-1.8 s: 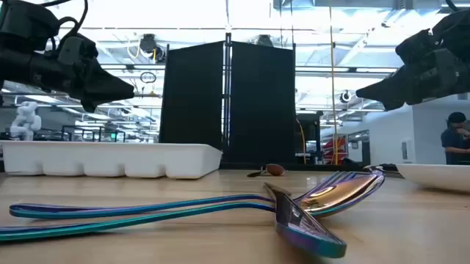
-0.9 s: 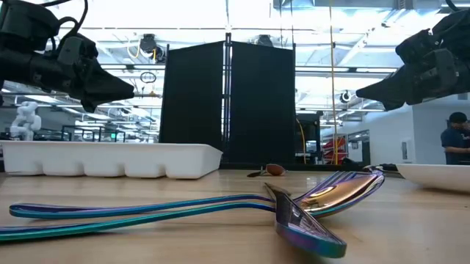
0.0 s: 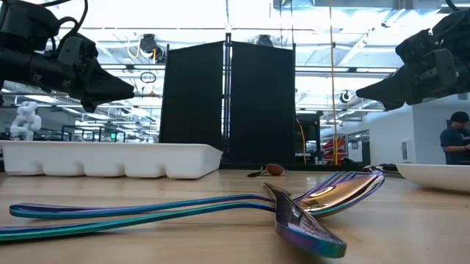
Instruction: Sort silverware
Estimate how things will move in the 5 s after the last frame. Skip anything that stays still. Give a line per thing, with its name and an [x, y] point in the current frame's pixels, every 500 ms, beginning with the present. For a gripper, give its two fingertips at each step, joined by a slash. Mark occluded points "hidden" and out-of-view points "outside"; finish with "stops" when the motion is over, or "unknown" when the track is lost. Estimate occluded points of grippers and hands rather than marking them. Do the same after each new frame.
robot's left gripper: [133, 95]/[133, 89] [133, 95]/[133, 89] [133, 95]/[133, 89] [135, 90]/[134, 84] [137, 60]/[136, 53] [157, 55]/[157, 50] [184, 70]/[182, 65] [197, 65]/[195, 61] [199, 87]/[197, 83] [200, 62]/[196, 58] [173, 41]/[167, 35]
robot's right gripper: [357, 94]/[357, 94] [357, 94]/[357, 94] [357, 94]/[357, 94] [353, 68]/[353, 68] [352, 51]/[352, 51] [339, 51]/[340, 55] [333, 57]/[332, 65] [347, 57]/[344, 68] [324, 58]/[320, 65] [357, 9]/[347, 25] [370, 56]/[366, 72]

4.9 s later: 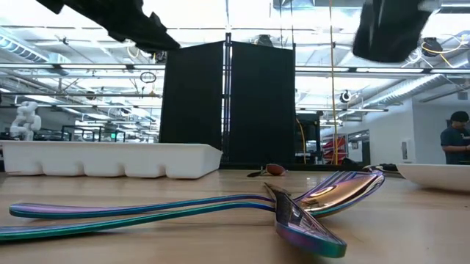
iridescent fork: [264, 172] [264, 172] [264, 172] [264, 172] [264, 172] [264, 172] [264, 172] [263, 164] [262, 146] [261, 128] [247, 100]
copper-toned spoon: [269, 171] [269, 171] [269, 171] [269, 171] [269, 171] [269, 171] [269, 171] [274, 171] [286, 171] [298, 171] [305, 171]
robot's left gripper: [177, 46]/[169, 41] [160, 57]/[153, 53] [149, 60]/[144, 56] [153, 65]/[149, 62] [155, 67]/[152, 65] [155, 70]/[152, 67] [155, 69]/[152, 66] [153, 73]/[150, 70] [154, 72]/[151, 70] [154, 72]/[151, 70] [157, 66]/[155, 62]
robot's right gripper: [382, 32]/[376, 52] [329, 107]/[335, 110] [357, 141]/[364, 140] [338, 143]/[346, 144] [273, 126]/[279, 130] [259, 136]/[265, 141] [264, 153]/[271, 155] [267, 167]/[274, 169] [269, 171]/[271, 171] [266, 150]/[266, 150] [233, 91]/[233, 91]

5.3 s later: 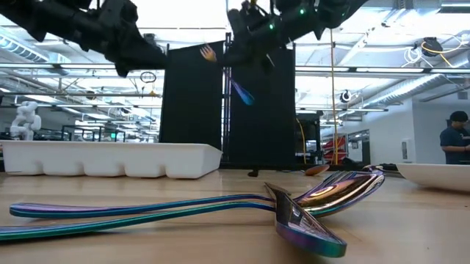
iridescent fork: [227, 75] [222, 65] [221, 82] [202, 88] [178, 115] [189, 96] [213, 60] [206, 52] stops
robot's left gripper: [167, 66]/[168, 61] [160, 78]/[160, 75] [151, 75]/[152, 72] [146, 74]/[147, 71] [127, 70]/[127, 67] [141, 66]/[144, 61] [160, 42]/[161, 34] [161, 46]/[164, 37] [171, 74]/[173, 64] [173, 70]/[175, 60] [175, 65]/[175, 61]
robot's right gripper: [216, 64]/[216, 64] [213, 54]/[213, 54] [217, 74]/[217, 74] [195, 82]/[195, 82] [166, 114]/[166, 114] [188, 78]/[188, 78] [208, 46]/[208, 46] [206, 53]/[206, 53] [200, 57]/[200, 57] [196, 55]/[196, 55] [194, 57]/[194, 57]

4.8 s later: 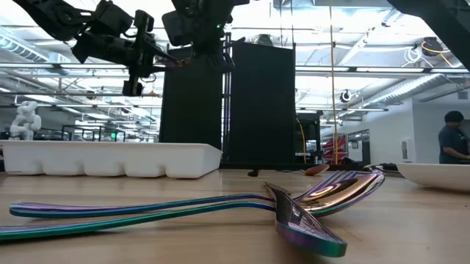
iridescent fork: [205, 53] [204, 54] [204, 55] [197, 53] [204, 62] [213, 66] [214, 66] [215, 67] [209, 64] [188, 47] [167, 31]
robot's left gripper: [173, 68]/[174, 60] [176, 62]/[176, 62] [177, 63]/[177, 63] [169, 62]/[169, 62] [169, 62]/[169, 62] [178, 62]/[178, 62] [179, 64]/[179, 64] [178, 64]/[178, 64] [177, 66]/[178, 61] [141, 45]/[144, 37] [132, 30]/[131, 19]
robot's right gripper: [197, 56]/[197, 56] [194, 57]/[194, 57] [180, 59]/[178, 53] [203, 20]/[204, 17] [221, 19]/[223, 34] [207, 48]/[210, 62] [204, 59]/[207, 70] [203, 66]/[204, 71] [206, 71]/[206, 71] [196, 77]/[196, 77] [156, 29]/[156, 29]

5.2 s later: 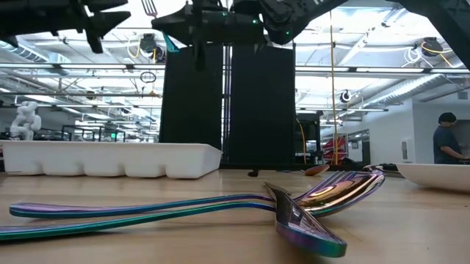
iridescent fork: [159, 25] [159, 27] [158, 30] [159, 25] [167, 41] [168, 49] [168, 53] [169, 60] [172, 74] [167, 112] [166, 136]
robot's left gripper: [132, 15]/[129, 3] [150, 19]/[148, 8] [154, 15]/[154, 14] [157, 8]/[157, 8] [173, 24]/[173, 24] [174, 30]/[174, 30] [174, 35]/[174, 35] [173, 37]/[173, 32] [144, 40]/[145, 30] [143, 47]/[141, 36] [142, 37]/[141, 26]
robot's right gripper: [154, 23]/[154, 23] [151, 23]/[151, 23] [152, 29]/[152, 29] [151, 24]/[153, 33] [160, 29]/[162, 47] [164, 44]/[165, 53] [164, 46]/[165, 49] [165, 48]/[165, 48] [172, 70]/[172, 70] [162, 115]/[162, 115] [167, 140]/[167, 140]

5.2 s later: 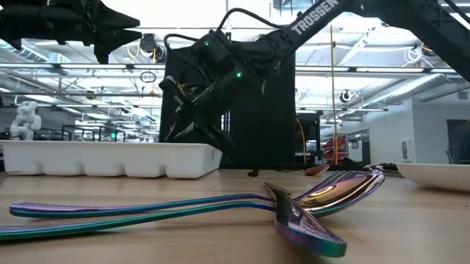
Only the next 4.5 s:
robot's left gripper: [142, 35]/[140, 25] [142, 35]/[140, 25] [142, 36]/[140, 25] [142, 39]/[141, 28] [144, 42]/[143, 32] [150, 51]/[149, 42] [158, 62]/[158, 53] [161, 70]/[162, 62] stops
robot's right gripper: [165, 143]/[165, 143] [165, 141]/[169, 144] [165, 139]/[172, 145] [175, 115]/[181, 122] [222, 101]/[228, 106] [282, 104]/[287, 109] [336, 135]/[343, 137] [376, 153]/[383, 152] [386, 172]/[393, 170] [390, 174]/[392, 173]

